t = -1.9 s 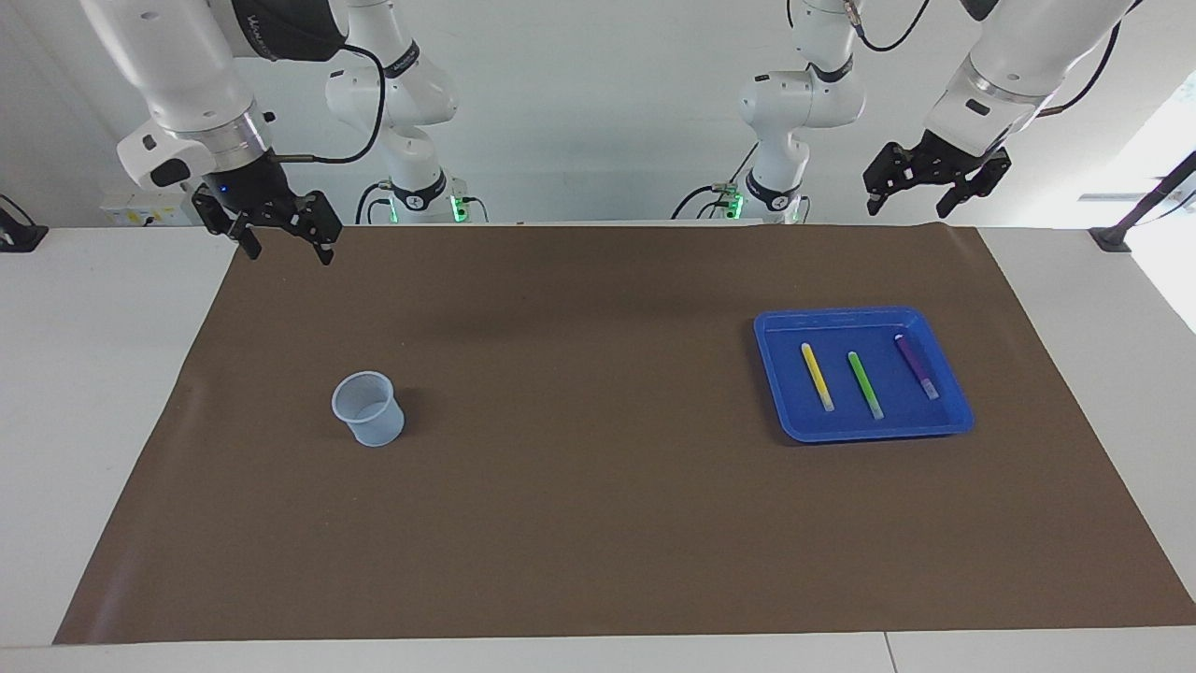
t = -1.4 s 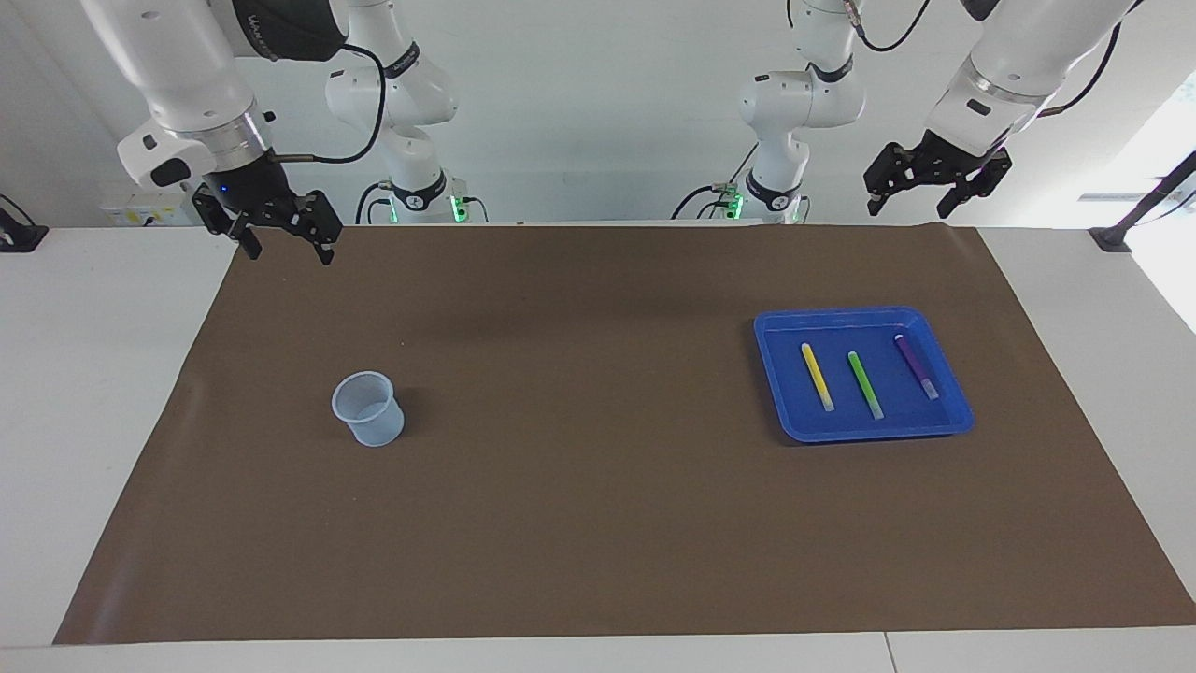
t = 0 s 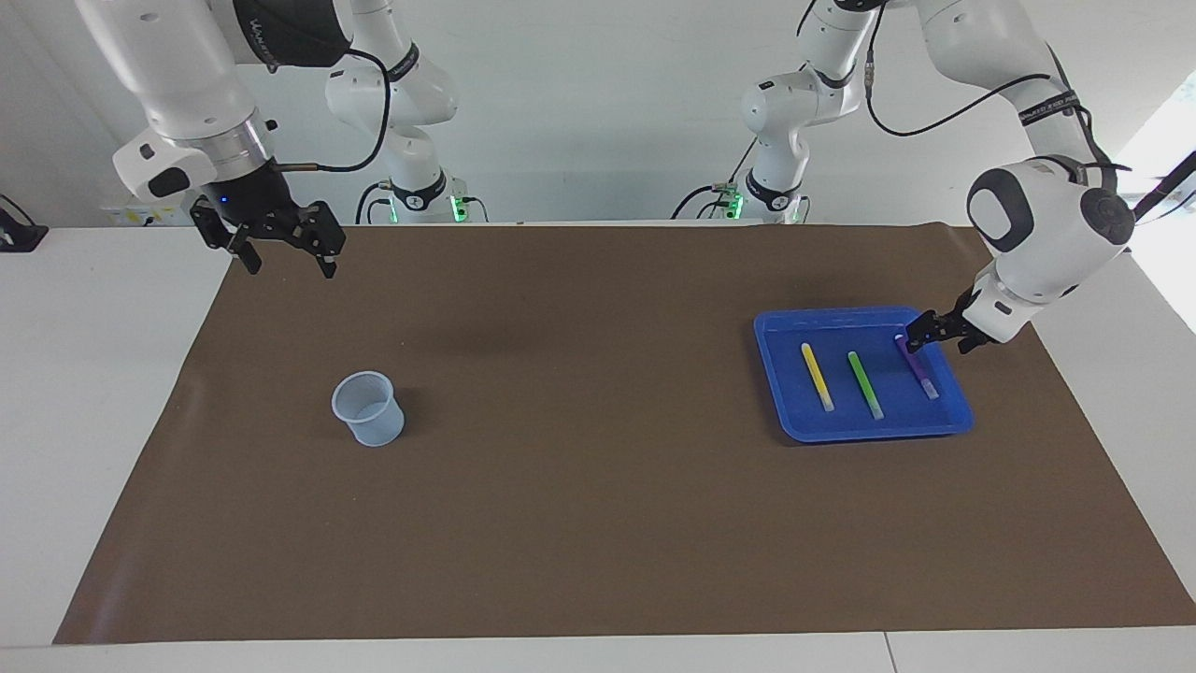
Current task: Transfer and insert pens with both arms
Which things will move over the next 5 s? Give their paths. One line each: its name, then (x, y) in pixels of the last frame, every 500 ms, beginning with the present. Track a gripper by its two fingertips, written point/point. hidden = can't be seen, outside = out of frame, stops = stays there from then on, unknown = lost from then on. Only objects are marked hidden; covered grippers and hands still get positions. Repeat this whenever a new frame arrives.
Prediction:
purple pen: (916, 366) (916, 366) (916, 366) (916, 366) (914, 366) (913, 361) (912, 355) (898, 339) (810, 282) (698, 254) (623, 255)
robot's left gripper: (909, 350)/(958, 350) (894, 362)/(939, 360) (887, 373)/(928, 368) (888, 377)/(920, 374) (897, 378)/(925, 375) (906, 379)/(914, 379) (907, 379)/(916, 378) (897, 351)/(904, 349) (816, 299)/(820, 293) (711, 264)/(713, 256) (612, 274)/(612, 265)
robot's right gripper: (259, 269)/(329, 273) (265, 268)/(335, 272) (269, 267)/(338, 271) (269, 265)/(338, 269) (269, 265)/(338, 269) (269, 265)/(338, 269) (269, 265)/(338, 269) (268, 266)/(338, 270) (295, 268)/(361, 267) (403, 273)/(457, 266) (516, 247)/(571, 242)

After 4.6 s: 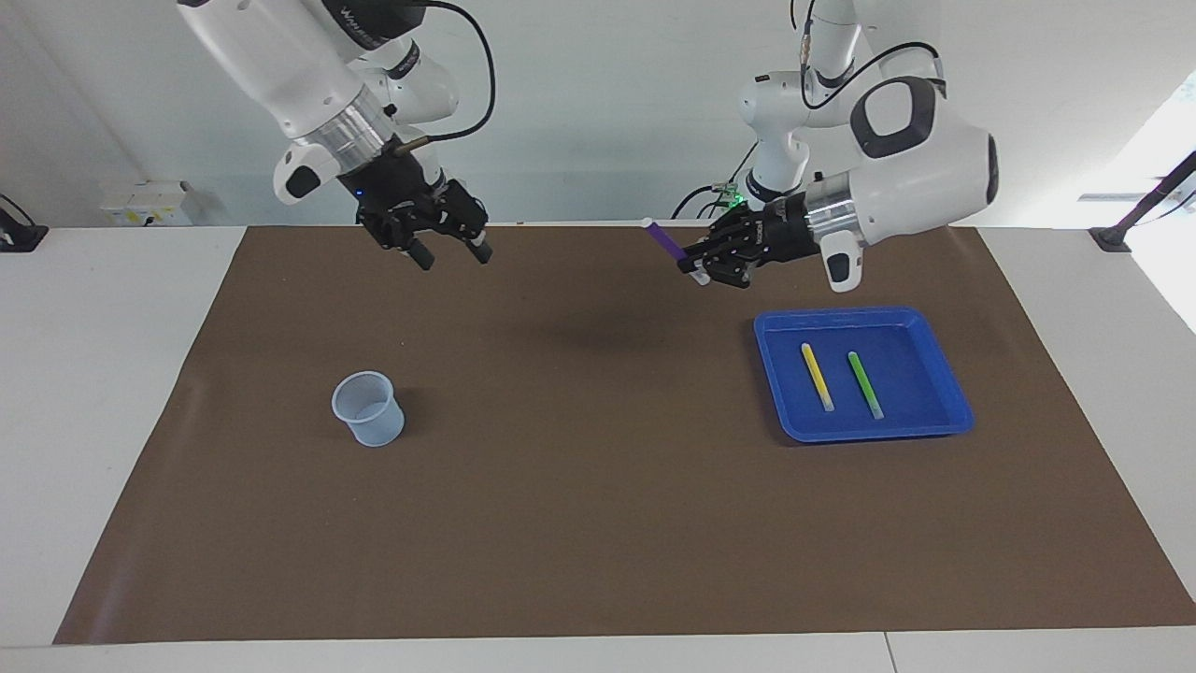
purple pen: (676, 250) (610, 256) (598, 260) (597, 257) (596, 256) (588, 263) (497, 307) (383, 350) (346, 374) (357, 388) (366, 393)
robot's left gripper: (685, 267)/(686, 258) (608, 272)/(607, 264) (603, 274)/(600, 266) (601, 272)/(599, 263) (602, 272)/(600, 263) (603, 278)/(598, 262) (615, 291)/(599, 244) (688, 312)/(676, 267) (748, 308)/(760, 272) (842, 321)/(880, 308) (861, 376)/(910, 377)
robot's right gripper: (428, 267)/(482, 261) (523, 247)/(578, 242) (542, 253)/(596, 247) (549, 249)/(601, 243) (585, 248)/(596, 247) (579, 252)/(590, 251) (504, 292)/(516, 290) (345, 340)/(358, 338) (334, 364)/(346, 361) (347, 376)/(358, 374) (351, 379)/(362, 376)

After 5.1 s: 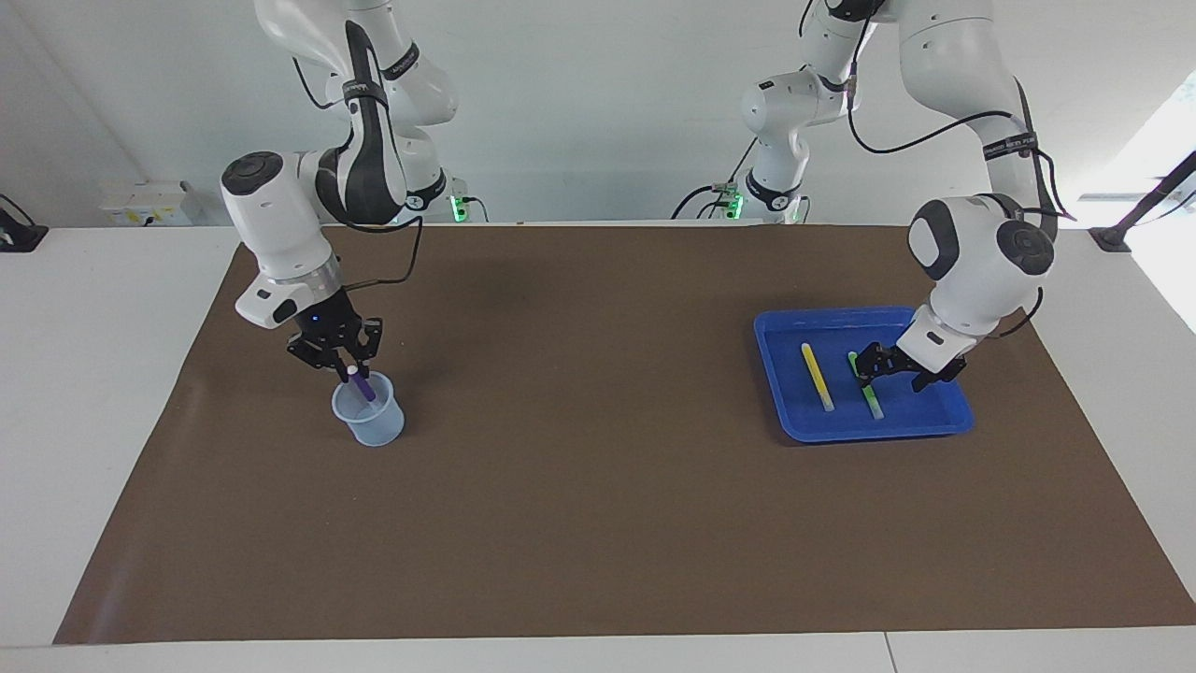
green pen: (865, 385) (865, 385) (865, 385) (865, 385) (866, 385) (884, 362) (854, 322) (776, 287) (673, 284) (602, 278) (572, 273)
robot's left gripper: (861, 385)/(910, 389) (850, 391)/(895, 398) (843, 385)/(885, 390) (851, 388)/(870, 390) (856, 388)/(865, 389) (876, 366)/(885, 366) (851, 324)/(859, 321) (773, 294)/(775, 287) (673, 295)/(673, 285) (596, 289)/(594, 279) (568, 285)/(565, 276)
robot's right gripper: (349, 379)/(366, 375) (317, 378)/(376, 366) (279, 333)/(345, 327) (273, 272)/(344, 272) (271, 250)/(341, 251) (267, 249)/(338, 251) (265, 249)/(335, 252) (284, 250)/(352, 249) (367, 254)/(429, 249) (448, 257)/(506, 250) (498, 248)/(555, 242)

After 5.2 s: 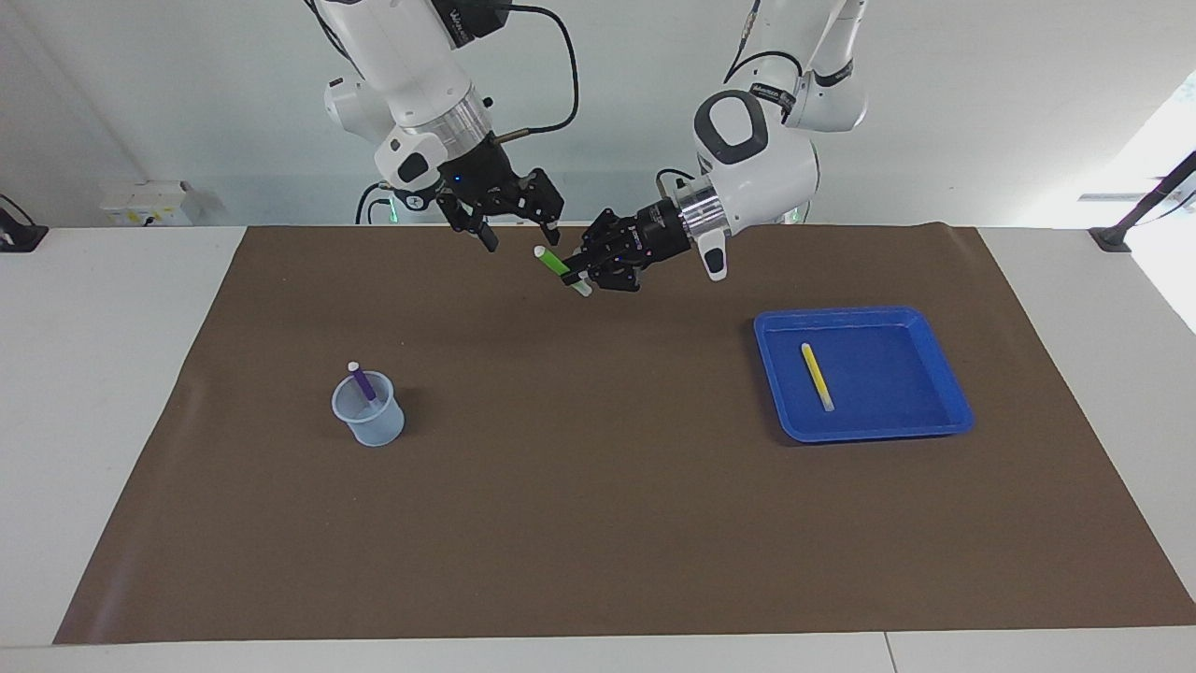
green pen: (562, 271) (553, 267) (553, 267) (553, 267) (552, 267) (546, 271) (506, 285) (412, 321) (345, 368) (349, 399) (352, 406)
robot's left gripper: (562, 282)/(559, 272) (553, 278)/(549, 268) (553, 278)/(550, 269) (553, 279)/(550, 269) (552, 278)/(548, 269) (554, 289)/(542, 262) (602, 318)/(576, 273) (720, 333)/(712, 289) (793, 332)/(813, 298) (855, 346)/(897, 331) (825, 376)/(874, 371)
robot's right gripper: (497, 248)/(554, 242) (504, 245)/(562, 239) (509, 250)/(566, 244) (518, 260)/(561, 255) (538, 262)/(549, 261) (534, 264)/(545, 263) (503, 275)/(515, 274) (387, 309)/(400, 306) (321, 359)/(334, 355) (334, 393)/(346, 390) (338, 400)/(349, 397)

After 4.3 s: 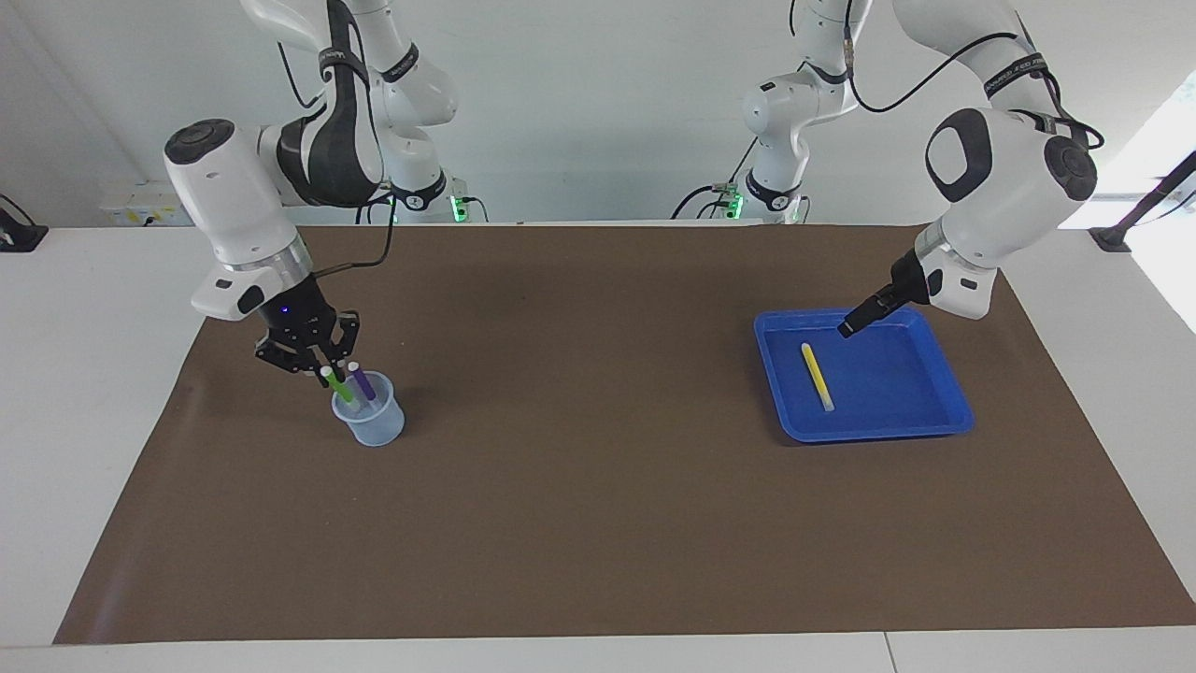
yellow pen: (817, 378) (817, 378) (817, 378) (817, 378) (817, 378) (827, 376) (831, 342) (774, 314) (682, 300) (584, 280) (542, 267)
robot's left gripper: (842, 334)/(877, 312) (844, 369)/(893, 363) (807, 375)/(855, 372) (799, 381)/(839, 380) (806, 384)/(820, 383) (815, 384)/(824, 384) (828, 351)/(836, 350) (778, 320)/(780, 313) (677, 312)/(677, 303) (580, 292)/(578, 283) (542, 280)/(540, 271)
robot's right gripper: (329, 384)/(341, 380) (339, 397)/(350, 394) (338, 403)/(351, 399) (308, 407)/(359, 393) (278, 359)/(344, 348) (249, 289)/(320, 287) (270, 267)/(340, 268) (277, 266)/(348, 266) (277, 266)/(347, 266) (295, 267)/(363, 264) (349, 267)/(412, 260)

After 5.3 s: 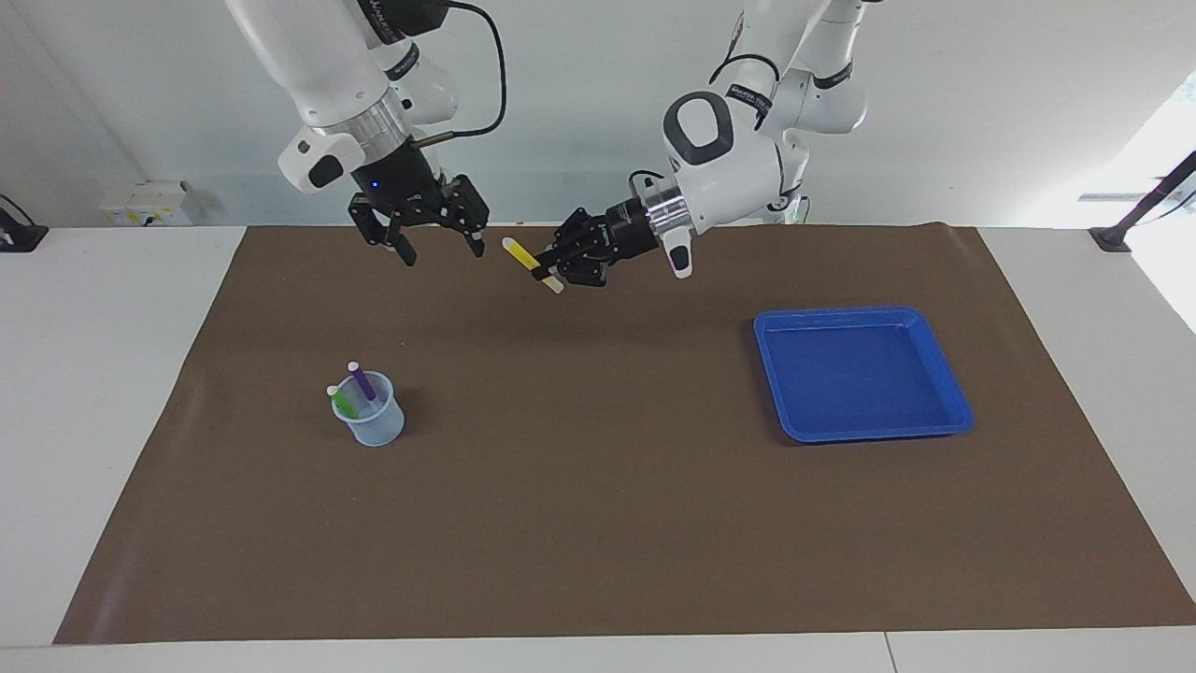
yellow pen: (533, 265) (529, 264) (529, 264) (529, 264) (529, 264) (506, 277) (432, 309) (367, 353) (356, 387) (364, 402) (370, 406)
robot's left gripper: (532, 276)/(530, 268) (528, 274)/(527, 266) (527, 274)/(526, 265) (528, 274)/(526, 266) (529, 276)/(527, 268) (540, 295)/(527, 262) (611, 340)/(582, 300) (671, 370)/(647, 333) (780, 374)/(787, 341) (853, 312)/(900, 298) (877, 225)/(944, 226)
robot's right gripper: (417, 262)/(480, 253) (471, 260)/(532, 250) (483, 252)/(541, 241) (499, 263)/(534, 256) (515, 261)/(527, 259) (512, 265)/(524, 262) (409, 304)/(422, 301) (343, 350)/(356, 346) (342, 386)/(354, 382) (356, 402)/(368, 398) (360, 405)/(376, 400)

